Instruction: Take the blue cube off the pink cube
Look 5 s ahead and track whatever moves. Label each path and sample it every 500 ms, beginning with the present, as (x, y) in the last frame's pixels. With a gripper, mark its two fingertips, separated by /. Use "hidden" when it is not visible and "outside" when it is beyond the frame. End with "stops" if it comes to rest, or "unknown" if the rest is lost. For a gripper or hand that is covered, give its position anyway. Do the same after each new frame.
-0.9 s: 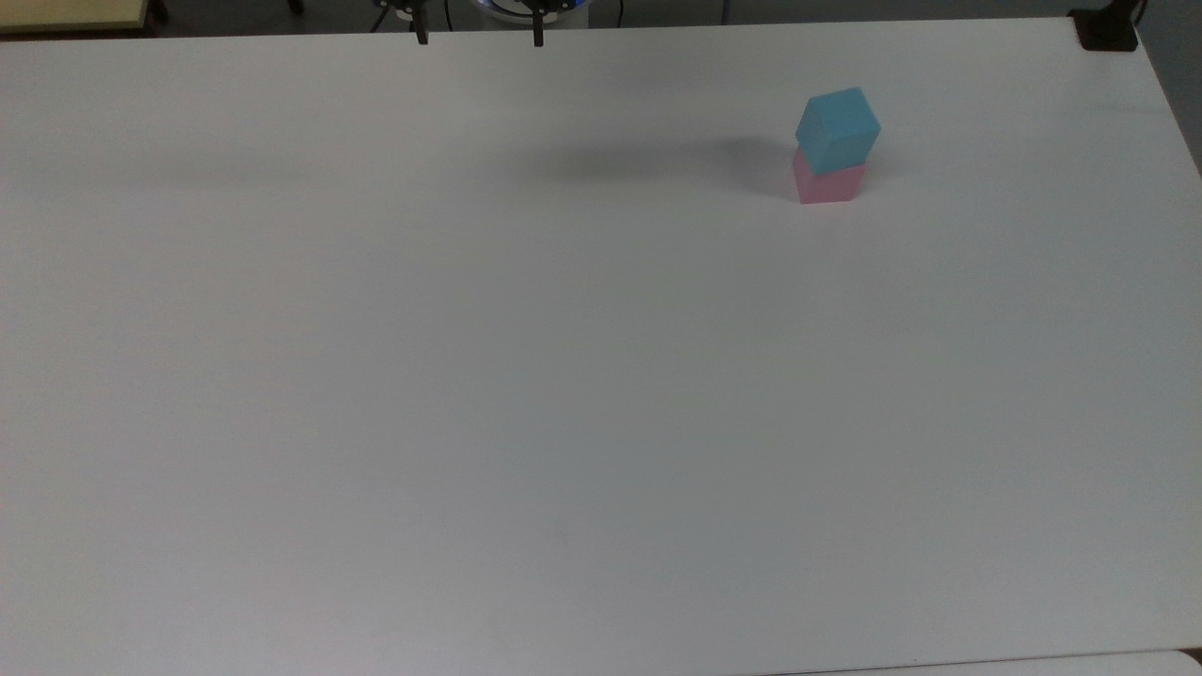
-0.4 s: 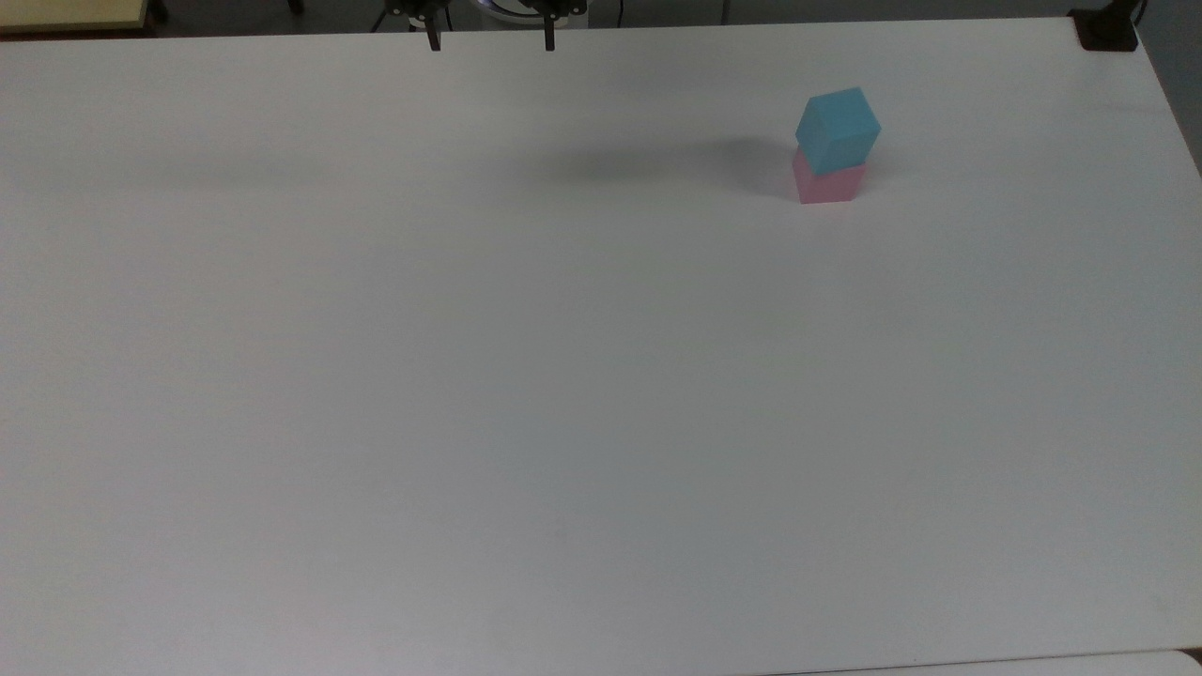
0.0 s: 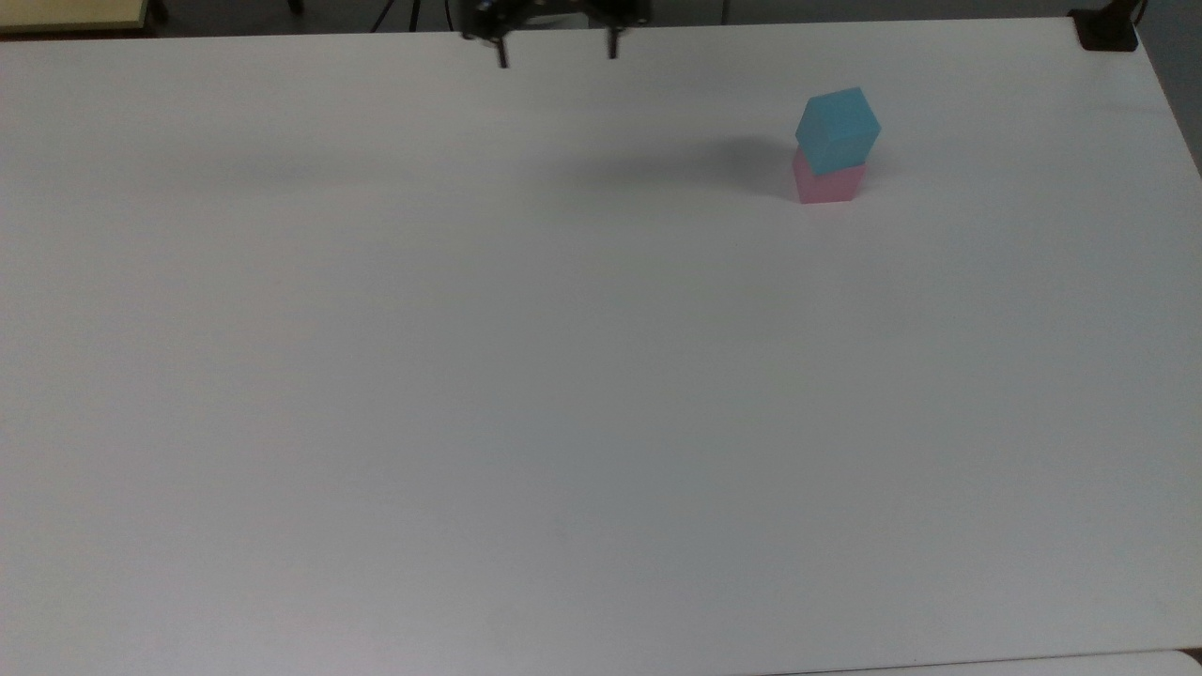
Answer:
blue cube: (838, 131) (838, 131) (851, 130) (819, 131) (596, 196) (359, 311) (257, 367) (252, 390) stops
gripper: (499, 58)/(598, 51) (747, 56)/(829, 34) (832, 142)/(905, 125) (823, 135)/(867, 124) (581, 200)/(636, 193) (329, 313)/(386, 314) (228, 369)/(285, 375) (225, 397)/(279, 404) (199, 395)/(286, 407) (186, 393)/(277, 407) (253, 277)/(352, 291)

